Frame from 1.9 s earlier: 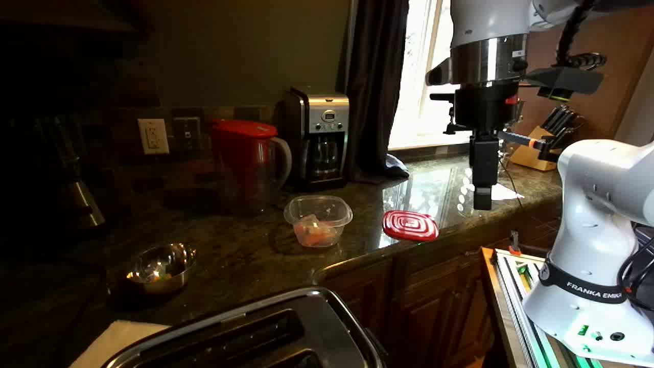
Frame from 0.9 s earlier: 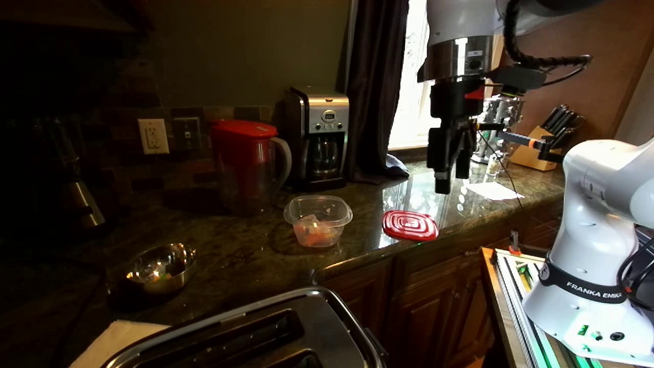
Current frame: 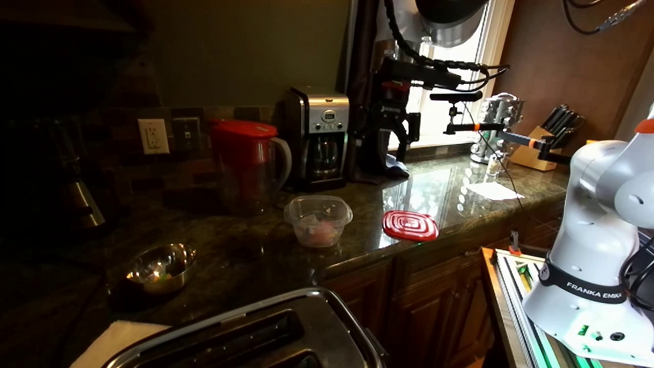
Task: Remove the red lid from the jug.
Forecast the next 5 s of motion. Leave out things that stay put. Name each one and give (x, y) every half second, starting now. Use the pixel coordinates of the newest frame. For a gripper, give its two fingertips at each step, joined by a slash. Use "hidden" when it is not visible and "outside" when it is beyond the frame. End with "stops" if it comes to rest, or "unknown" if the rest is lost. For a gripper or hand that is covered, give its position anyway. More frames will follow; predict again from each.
gripper: (398, 162)/(362, 160) (378, 138)/(344, 127) (352, 125)/(324, 108) (336, 117)/(313, 94) (314, 104)/(296, 74) (314, 123)/(294, 94) (312, 116)/(295, 85) (309, 129)/(294, 99) (303, 127)/(290, 97) (289, 139)/(279, 108) (291, 144)/(283, 115)

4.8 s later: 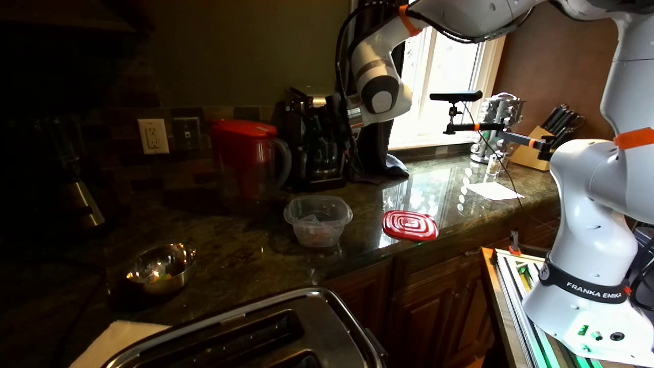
gripper: (289, 147)/(279, 118) (292, 140)/(285, 112) (277, 145)/(270, 116) (276, 141)/(270, 119) (274, 135)/(272, 125) (276, 140)/(273, 132) (274, 133)/(273, 133) (276, 122)/(276, 121) (284, 134)/(278, 115) (286, 132)/(278, 103) (278, 134)/(270, 106)

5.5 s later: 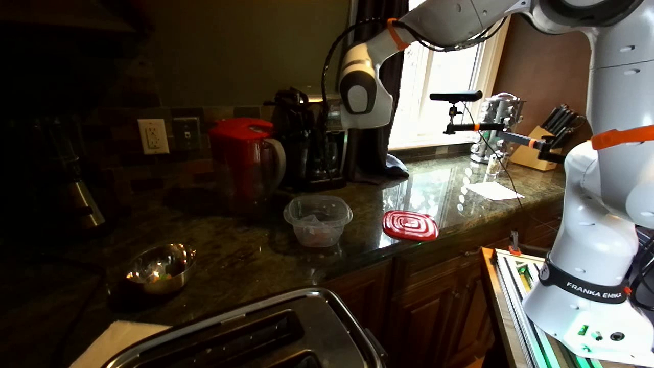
red jug lid: (241, 128) (241, 128) (241, 127) (241, 126) (240, 125) (239, 124) (234, 107) (228, 92) (207, 101) (187, 111) (192, 141)
gripper: (273, 133)/(264, 106) (273, 128)/(264, 101) (272, 130)/(263, 103) (267, 132)/(259, 105) (257, 130)/(253, 118) (257, 125)/(255, 120) (256, 98)/(255, 91) (253, 92)/(252, 84) (251, 107)/(249, 98) (235, 105)/(233, 94) (255, 133)/(253, 119)

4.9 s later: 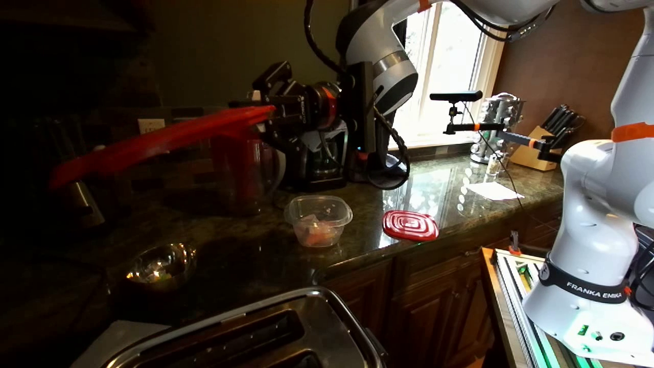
red jug lid: (166, 140) (258, 143) (266, 126) (338, 158) (401, 196) (397, 270) (291, 278) (274, 299) (258, 319) (239, 328) (240, 332)
gripper: (237, 123)/(234, 110) (313, 124)/(311, 110) (322, 113)/(322, 99) (393, 100)/(395, 85) (415, 150)/(418, 132) (407, 183)/(411, 165) (352, 201)/(356, 184) (334, 237)/(338, 222) (326, 269)/(331, 255) (301, 280)/(304, 266) (305, 287)/(308, 274)

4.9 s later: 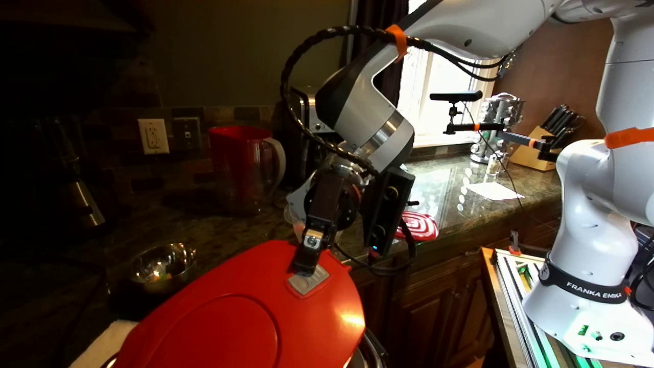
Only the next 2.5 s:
red jug lid: (239, 331) (244, 334) (251, 316) (250, 310) (243, 288) (235, 302)
gripper: (304, 285)/(306, 272) (305, 295)/(311, 264) (297, 275)/(308, 222) (294, 250)/(306, 221) (299, 250)/(313, 226) (307, 253)/(314, 229)

